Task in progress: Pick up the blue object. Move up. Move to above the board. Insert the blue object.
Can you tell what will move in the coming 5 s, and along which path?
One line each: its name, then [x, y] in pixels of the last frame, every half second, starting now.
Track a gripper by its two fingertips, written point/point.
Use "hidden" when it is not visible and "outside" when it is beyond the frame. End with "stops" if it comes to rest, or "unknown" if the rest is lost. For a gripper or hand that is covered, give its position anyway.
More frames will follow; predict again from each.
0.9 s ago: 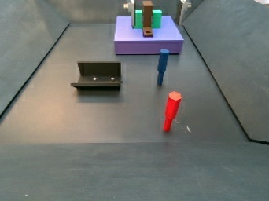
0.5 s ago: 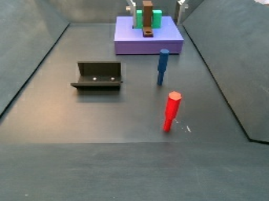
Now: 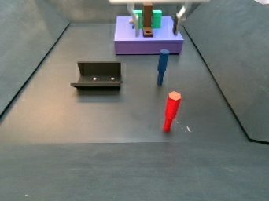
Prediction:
blue peg: [162, 67] [162, 67] [162, 67] [165, 67] [165, 67] [165, 66] [165, 62] [170, 40] [177, 8] hidden hidden
gripper: [137, 36]/[172, 35] [142, 49]/[176, 49] [148, 56]/[181, 56] [155, 61]/[175, 61] [156, 60]/[171, 60] [157, 61]/[171, 61] [159, 59]/[173, 59] [161, 34]/[177, 34] outside outside outside

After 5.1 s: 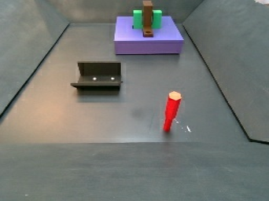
blue peg: hidden hidden hidden hidden [145, 1] [145, 2] [145, 4] [144, 5] [145, 8] [144, 10] [144, 13]
gripper: outside outside outside outside outside outside outside outside [138, 0]/[148, 0] [138, 4]/[147, 4] [138, 9]/[147, 9]

